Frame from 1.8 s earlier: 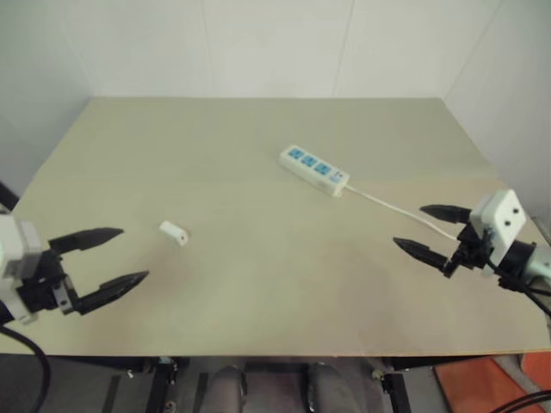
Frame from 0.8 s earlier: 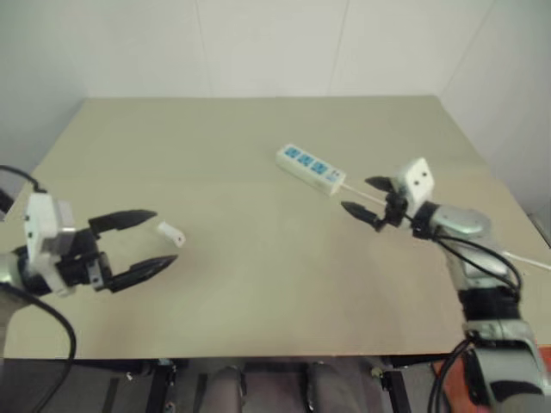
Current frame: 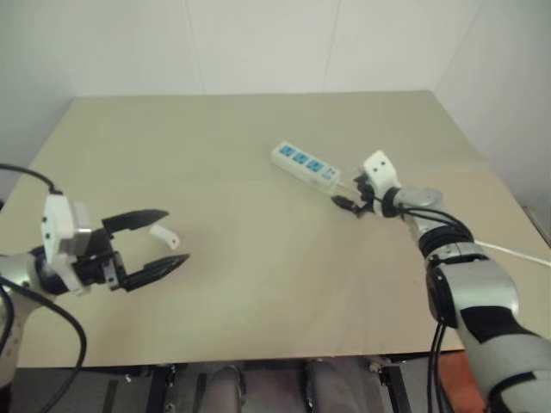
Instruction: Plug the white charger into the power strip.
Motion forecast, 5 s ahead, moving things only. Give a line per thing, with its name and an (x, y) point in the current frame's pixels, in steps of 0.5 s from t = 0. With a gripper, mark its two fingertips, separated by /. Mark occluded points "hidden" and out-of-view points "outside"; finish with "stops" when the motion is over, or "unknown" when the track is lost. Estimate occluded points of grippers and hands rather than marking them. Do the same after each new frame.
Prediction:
white power strip with blue sockets: (306, 167) (304, 168) (300, 169) (277, 203) (280, 216) (283, 228) (283, 228) (282, 228) (282, 228) stops
left gripper: (170, 213)/(190, 255) (163, 218)/(185, 261) (164, 218)/(186, 262) (176, 217)/(195, 260) (183, 217)/(199, 260) (189, 218)/(204, 261) stops
right gripper: (352, 179)/(331, 198) (357, 184)/(341, 199) (345, 200)/(342, 202) (323, 239)/(321, 243) (342, 234)/(335, 249) (362, 228)/(349, 256) (322, 218)/(298, 236) (308, 222)/(284, 242) (304, 224)/(281, 244) (304, 226)/(281, 246) (304, 230)/(281, 250)

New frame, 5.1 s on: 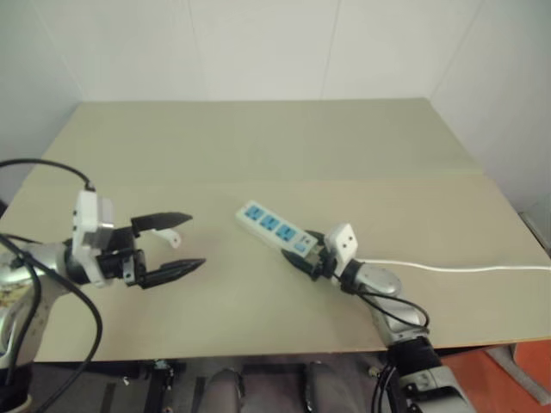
white power strip with blue sockets: (277, 231) (268, 248) (261, 264) (258, 263) (255, 261) (254, 260) (254, 259) (256, 256) (256, 254) (252, 258) (250, 277)
white charger: (166, 237) (165, 236) (165, 236) (163, 236) (161, 236) (161, 236) hidden hidden hidden (264, 208) (270, 236)
left gripper: (193, 217)/(207, 259) (179, 212)/(191, 256) (150, 223)/(154, 268) (154, 220)/(143, 260) (158, 217)/(132, 251) (168, 225)/(143, 253) (177, 232)/(157, 256) (175, 241)/(164, 253) (189, 235)/(181, 247) (275, 199)/(270, 216) (284, 224)/(283, 241)
right gripper: (303, 231)/(281, 250) (296, 237)/(282, 265) (288, 249)/(281, 281) (286, 247)/(278, 280) (283, 246)/(275, 278) (282, 246)/(274, 277) (282, 245)/(273, 276) (283, 244)/(273, 274) (283, 243)/(274, 273) (281, 245)/(271, 276) (277, 258)/(273, 291)

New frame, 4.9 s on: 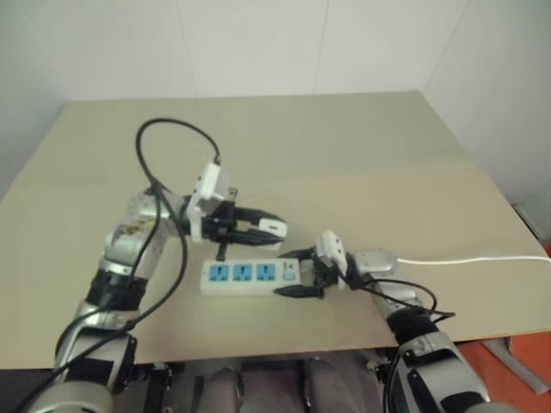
white charger: (271, 233) (266, 247) (266, 255) (267, 262) (264, 268) (257, 272) (257, 272) (258, 273) (257, 273) (262, 270) (267, 267)
left gripper: (286, 221)/(283, 239) (278, 234)/(280, 250) (278, 242)/(279, 257) (277, 250)/(279, 265) (274, 256)/(276, 272) (267, 260)/(269, 276) (267, 261)/(269, 277) (267, 262)/(269, 279) (258, 266)/(263, 289) (242, 259)/(245, 289) (225, 252)/(226, 288)
right gripper: (277, 257)/(273, 291) (277, 259)/(273, 293) (277, 259)/(272, 293) (277, 259)/(272, 293) (275, 259)/(269, 293) (270, 260)/(266, 293) (270, 260)/(266, 294) (270, 260)/(266, 294) (269, 261)/(266, 294) (292, 253)/(288, 287) (315, 245)/(310, 280)

